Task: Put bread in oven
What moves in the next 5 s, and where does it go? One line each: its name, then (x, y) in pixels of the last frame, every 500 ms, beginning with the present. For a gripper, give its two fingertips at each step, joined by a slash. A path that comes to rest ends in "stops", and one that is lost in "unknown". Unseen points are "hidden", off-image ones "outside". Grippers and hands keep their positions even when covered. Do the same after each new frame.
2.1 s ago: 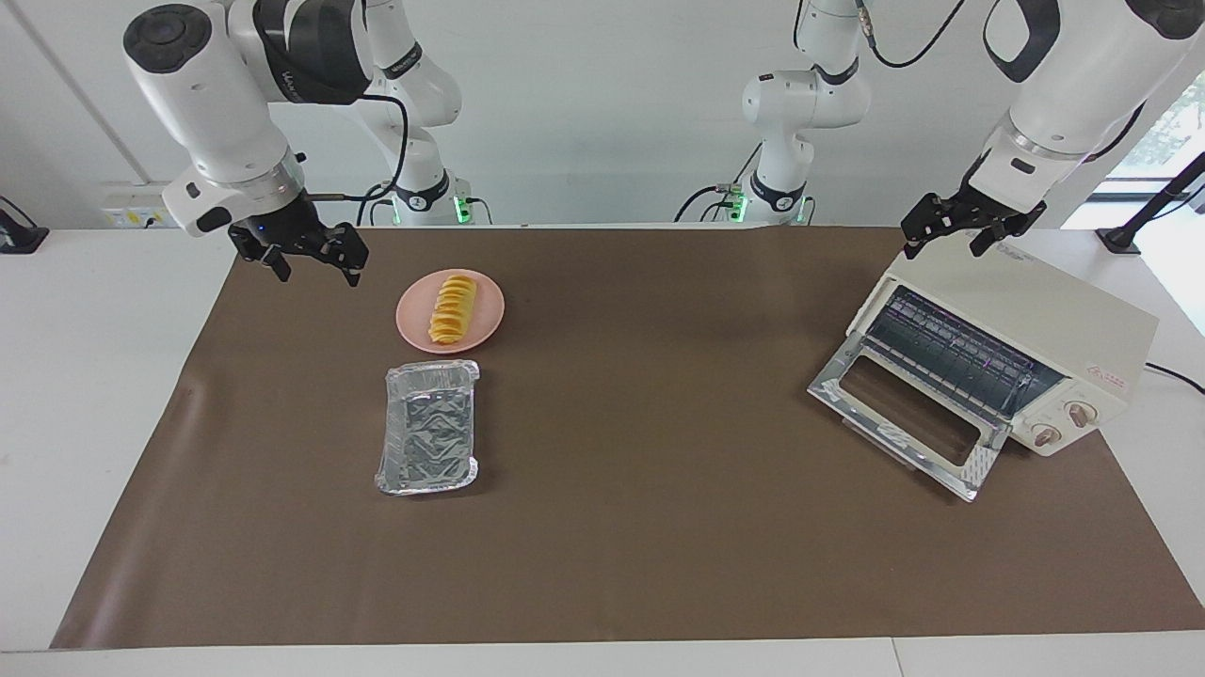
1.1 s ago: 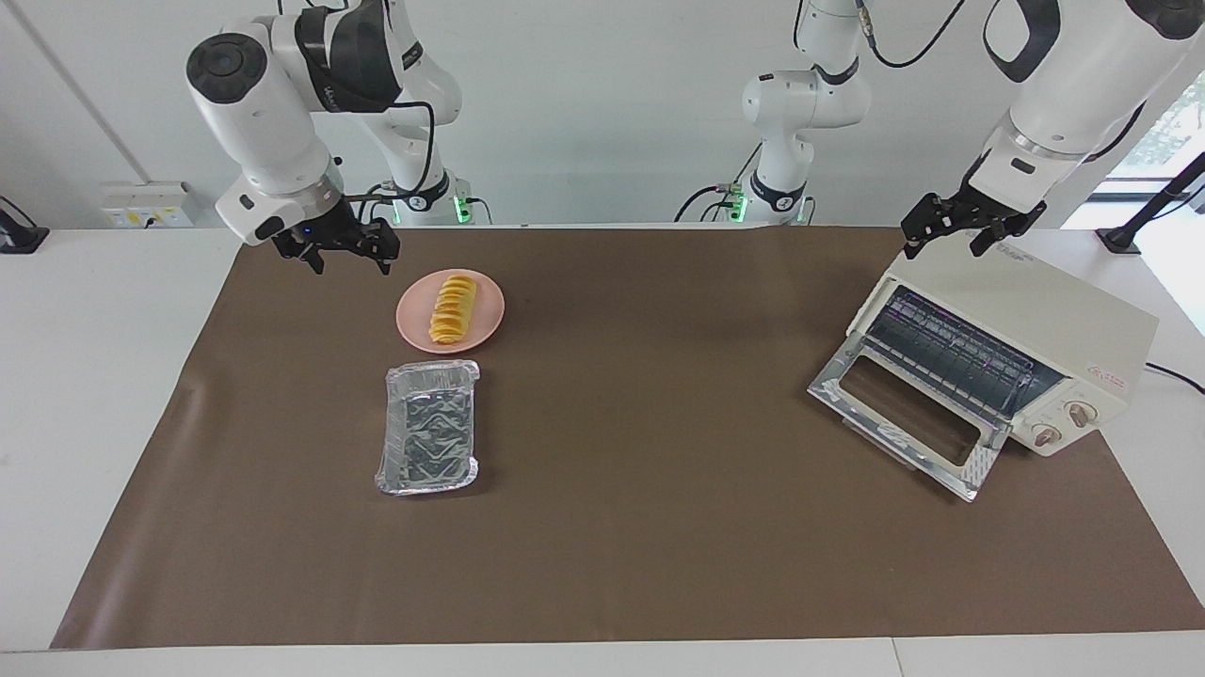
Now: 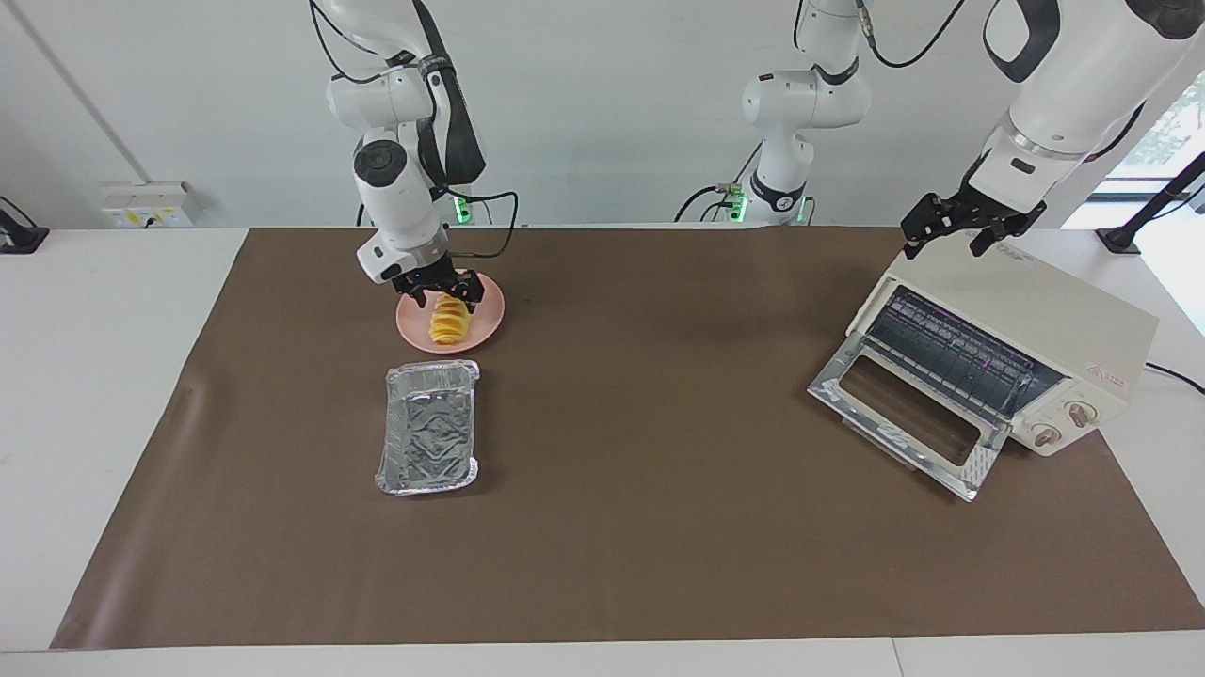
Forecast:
yellow ridged bread: (452, 308) (452, 308) (454, 301) (441, 323) (435, 376) (446, 415) (448, 425) (450, 436) stops
robot's right gripper: (425, 305)/(470, 310) (430, 311)/(468, 316) (448, 312)/(457, 313) (438, 307)/(444, 306) (431, 391)/(438, 390) (440, 427)/(447, 426) (442, 433)/(448, 433) (426, 435)/(452, 433) (375, 426)/(432, 422) (366, 428)/(416, 425) (387, 428)/(398, 428)

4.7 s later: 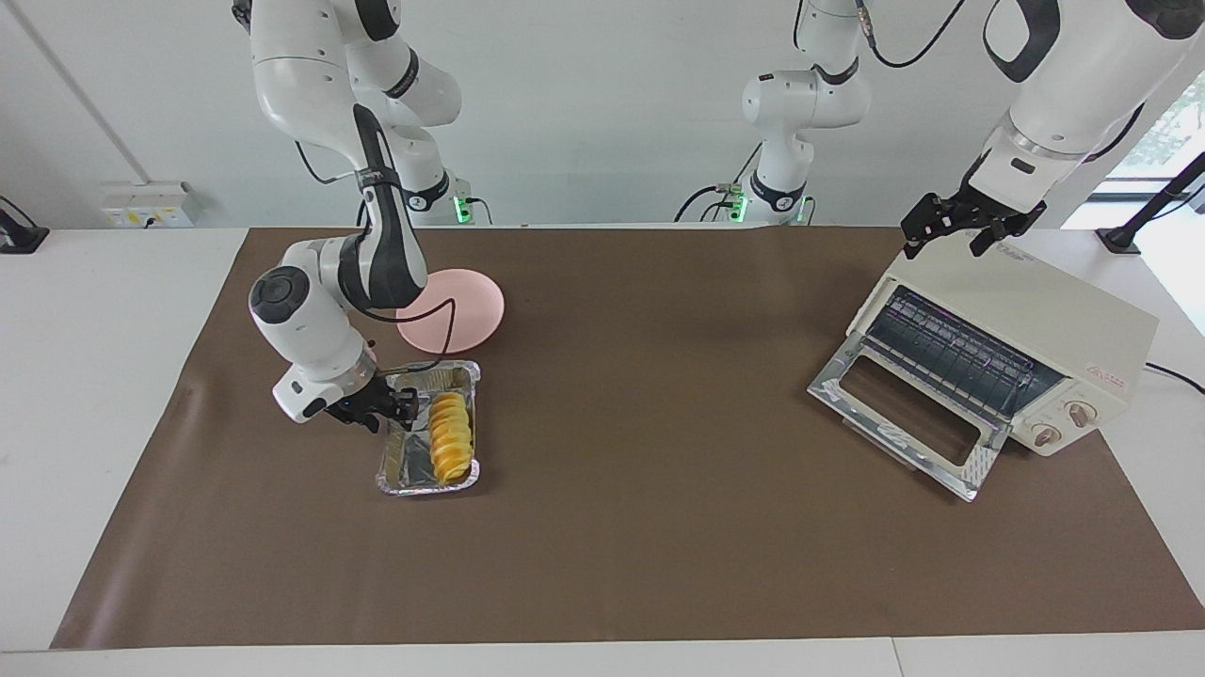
yellow ridged bread: (450, 436) (448, 444) (532, 433) (651, 402) (682, 413) stops
aluminium foil tray: (429, 427) (429, 434) (513, 422) (638, 391) (670, 402) stops
robot's left gripper: (914, 254)/(975, 250) (914, 254)/(975, 250) (914, 254)/(975, 250) (913, 254)/(975, 250) (914, 254)/(975, 250) (914, 254)/(975, 250) (914, 254)/(975, 250) (914, 254)/(975, 250) (894, 252)/(958, 251) (792, 273)/(858, 280) (643, 357)/(702, 357)
robot's right gripper: (375, 428)/(408, 427) (398, 428)/(399, 428) (468, 418)/(469, 417) (595, 386)/(596, 385) (629, 399)/(630, 399) (617, 400)/(634, 398) (548, 373)/(603, 371) (392, 315)/(454, 310) (309, 288)/(374, 287) (299, 286)/(364, 287) (296, 280)/(362, 281)

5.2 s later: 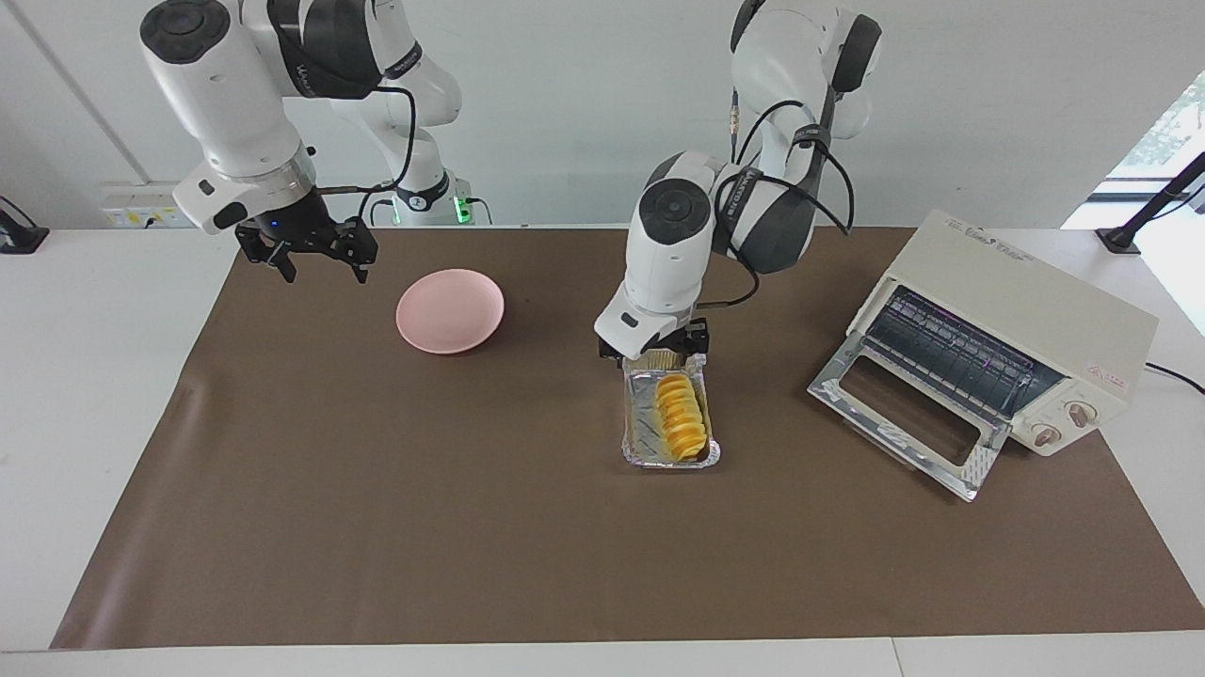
yellow ridged bread: (680, 416) (680, 416) (680, 416) (676, 414) (678, 415) (741, 407) (850, 393) (936, 380) (953, 371) (961, 372) (972, 368)
aluminium foil tray: (666, 406) (666, 406) (666, 406) (666, 406) (670, 404) (733, 398) (840, 391) (928, 382) (939, 375) (946, 375) (957, 371)
robot's left gripper: (622, 363)/(679, 361) (603, 382)/(654, 376) (597, 391)/(646, 386) (599, 394)/(621, 391) (617, 388)/(618, 388) (667, 388)/(668, 387) (762, 390)/(763, 389) (853, 398)/(853, 397) (882, 405)/(883, 404) (880, 393)/(881, 392) (902, 382)/(903, 381)

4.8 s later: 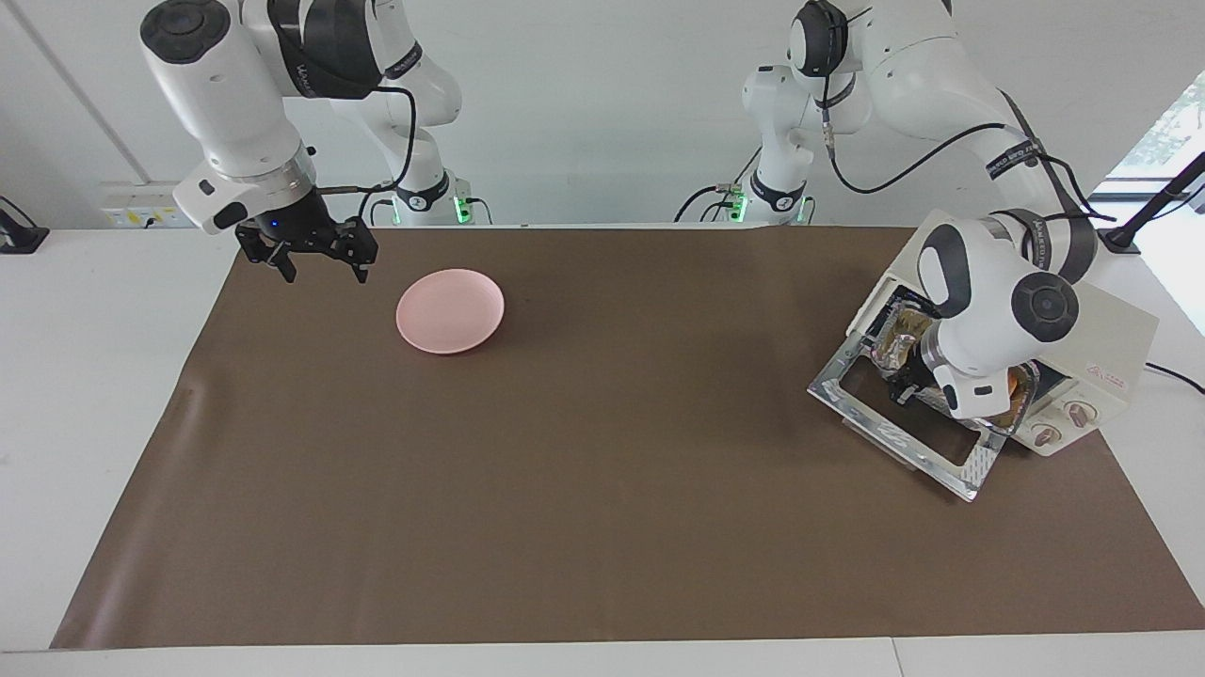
robot's left gripper: (895, 384)/(895, 383) (907, 379)/(908, 378) (909, 371)/(909, 370) (910, 362)/(910, 362) (909, 358)/(910, 357) (896, 379)/(921, 353) (881, 389)/(927, 364) (887, 357)/(937, 338) (915, 302)/(974, 293) (919, 245)/(981, 243) (908, 234)/(971, 235)

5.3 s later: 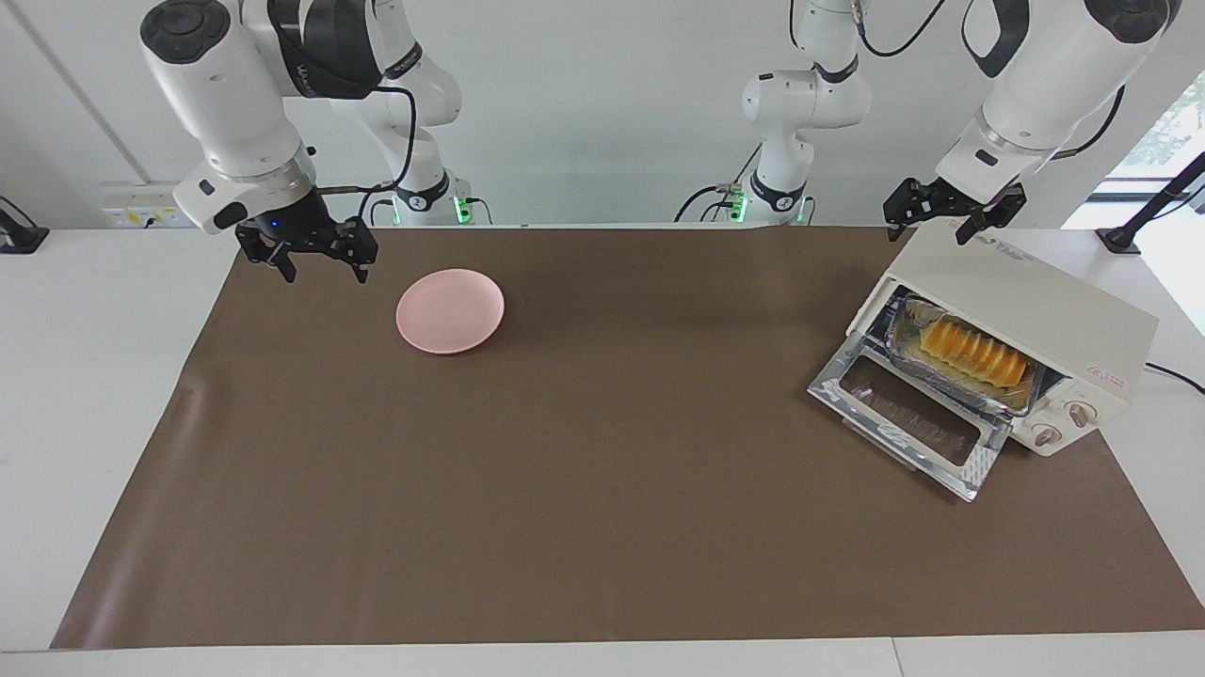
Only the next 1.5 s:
robot's left gripper: (897, 236)/(961, 238) (895, 242)/(959, 245) (891, 257)/(954, 260) (892, 260)/(955, 263)

